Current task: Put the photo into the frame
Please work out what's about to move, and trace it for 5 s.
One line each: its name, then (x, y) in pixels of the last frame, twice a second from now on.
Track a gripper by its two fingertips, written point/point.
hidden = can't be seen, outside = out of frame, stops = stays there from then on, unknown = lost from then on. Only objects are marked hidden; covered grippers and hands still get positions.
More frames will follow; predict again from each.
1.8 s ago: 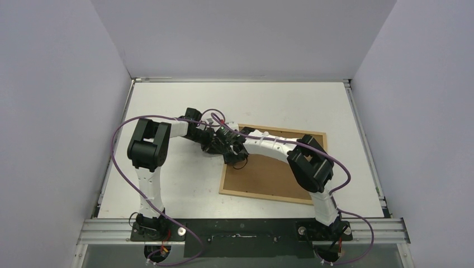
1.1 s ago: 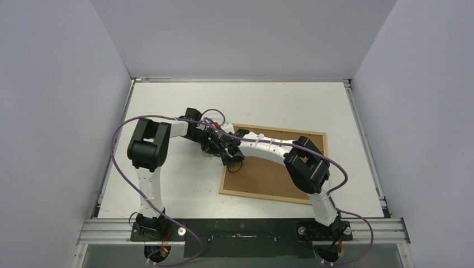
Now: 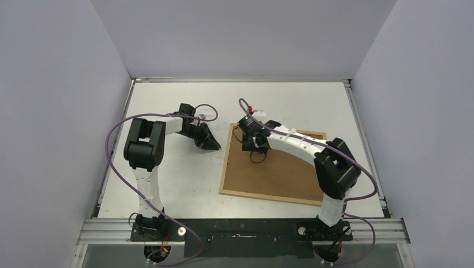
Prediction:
wooden picture frame with cat photo: (276, 163) (276, 163) (276, 163) (272, 159) (258, 148) (249, 144) (249, 144) (249, 144) (245, 149) stops
robot's left gripper: (219, 148)/(221, 147) (214, 146)/(220, 143) (217, 154)/(227, 150) (223, 141)/(233, 137) (218, 122)/(226, 118) (215, 114)/(223, 111) (201, 119)/(210, 116) (191, 143)/(202, 139) (195, 147)/(205, 142) (191, 135)/(201, 130) (148, 128)/(165, 116)
robot's right gripper: (248, 148)/(258, 149) (321, 141)/(339, 152) (325, 167)/(340, 184) (309, 164)/(323, 179) (284, 166)/(302, 173) (269, 177)/(289, 176) (290, 131)/(312, 136) (277, 117)/(296, 121) (273, 131)/(291, 134) (252, 130)/(271, 127) (217, 172)/(228, 159)

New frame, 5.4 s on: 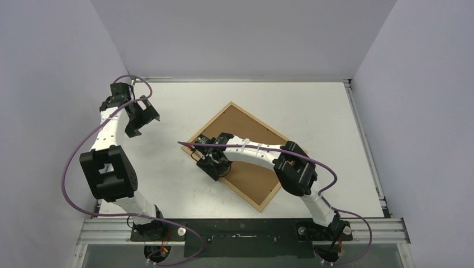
wooden picture frame with cat photo: (244, 151) (244, 151) (243, 147) (243, 143) (243, 143) (244, 142) (243, 142) (241, 141) (241, 141) (241, 141) (243, 136)
robot's left gripper: (140, 133)/(158, 120) (139, 138)/(156, 123) (151, 137)/(166, 122) (181, 142)/(191, 128) (197, 143)/(205, 133) (204, 137)/(206, 133) (202, 132)/(204, 129) (201, 133)/(203, 130) (201, 133)/(203, 130) (200, 132)/(203, 129) (200, 129)/(202, 125)
robot's right gripper: (217, 179)/(224, 170) (218, 181)/(222, 176) (217, 175)/(220, 172) (213, 158)/(216, 156) (212, 159)/(215, 157) (210, 156)/(216, 153) (205, 162)/(220, 148) (216, 158)/(225, 146) (215, 158)/(224, 145) (216, 161)/(224, 147) (222, 150)/(223, 147)

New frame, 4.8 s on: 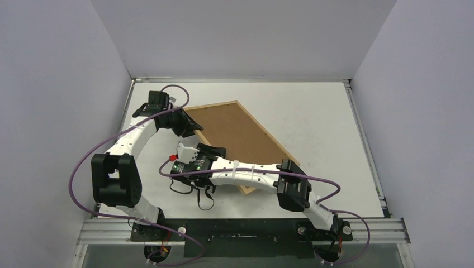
wooden picture frame with cat photo: (241, 141) (246, 127) (251, 114) (256, 105) (248, 112) (230, 129) (223, 136) (221, 140) stops
robot's left gripper: (200, 132)/(202, 128) (193, 125)/(203, 110) (163, 97)/(172, 81) (169, 112)/(178, 97) (176, 123)/(186, 108) (169, 111)/(183, 101) (169, 106)/(184, 101) (173, 106)/(187, 102) (176, 109)/(188, 105) (176, 114)/(185, 111) (172, 120)/(178, 117)
robot's right gripper: (221, 156)/(224, 148) (221, 149)/(222, 145) (233, 113)/(237, 109) (258, 89)/(263, 89) (263, 100)/(266, 101) (252, 121)/(255, 122) (248, 129)/(252, 130) (250, 132)/(260, 132) (249, 124)/(264, 123) (209, 162)/(218, 155) (201, 187)/(204, 182)

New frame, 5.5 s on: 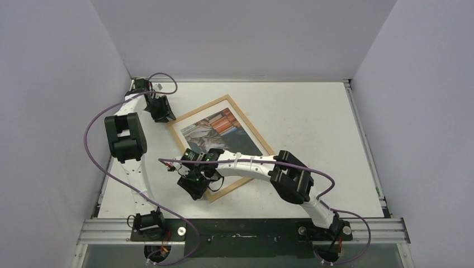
wooden picture frame with cat photo: (221, 143) (225, 139) (239, 123) (240, 121) (240, 121) (240, 122) (243, 127) (247, 135) stops
robot's left gripper: (169, 122)/(175, 119) (168, 125)/(173, 122) (181, 146)/(185, 142) (179, 138)/(190, 134) (183, 115)/(194, 111) (192, 120)/(198, 117) (199, 142)/(204, 140) (203, 171)/(214, 169) (195, 123)/(212, 122) (202, 108)/(217, 110) (210, 114)/(220, 114)
robot's right gripper: (195, 198)/(198, 191) (203, 191)/(207, 186) (247, 167)/(255, 164) (269, 145)/(283, 150) (288, 129)/(302, 138) (284, 119)/(294, 126) (285, 115)/(290, 118) (281, 110)/(291, 114) (304, 107)/(316, 119) (292, 140)/(307, 154) (277, 151)/(290, 165)

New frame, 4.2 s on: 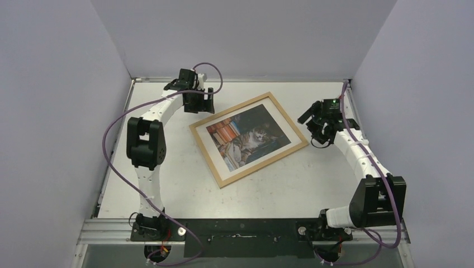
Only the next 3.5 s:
wooden picture frame with cat photo: (248, 138) (248, 138) (247, 138) (244, 142) (246, 150) stops
robot's left gripper: (198, 112)/(214, 112) (206, 108)/(219, 110) (212, 117)/(219, 117) (203, 139)/(208, 138) (206, 170)/(212, 169) (194, 170)/(206, 168) (175, 136)/(198, 133) (143, 115)/(171, 111)
robot's right gripper: (299, 121)/(313, 135) (285, 150)/(299, 165) (273, 145)/(286, 159) (274, 135)/(289, 145) (268, 127)/(283, 133) (274, 122)/(291, 128) (317, 108)/(340, 119) (360, 108)/(385, 129)

